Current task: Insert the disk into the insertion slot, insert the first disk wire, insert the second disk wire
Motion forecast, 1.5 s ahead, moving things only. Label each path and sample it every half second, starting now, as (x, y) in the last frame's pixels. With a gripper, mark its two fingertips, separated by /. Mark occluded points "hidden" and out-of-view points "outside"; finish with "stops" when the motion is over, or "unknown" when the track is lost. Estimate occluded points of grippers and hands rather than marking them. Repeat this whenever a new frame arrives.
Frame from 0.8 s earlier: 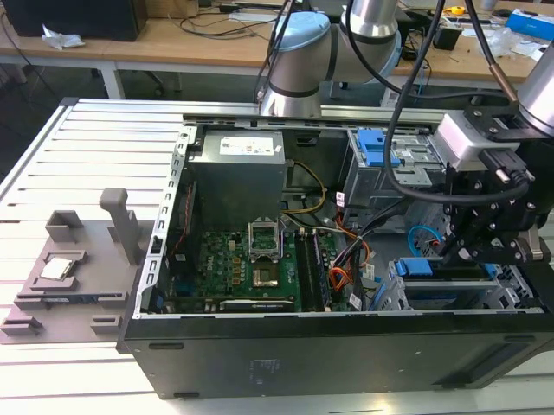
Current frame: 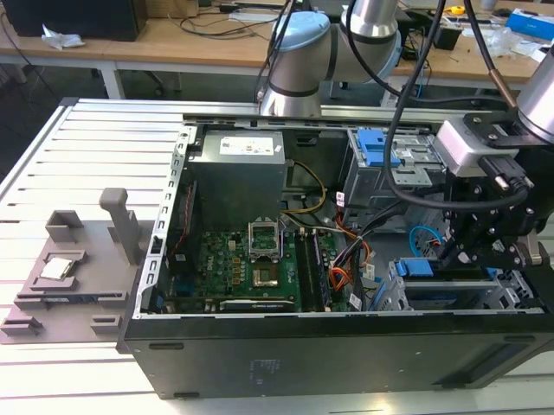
gripper: (444, 258)/(447, 263) (444, 259)/(447, 265) (446, 252)/(452, 262) (460, 242)/(460, 243)

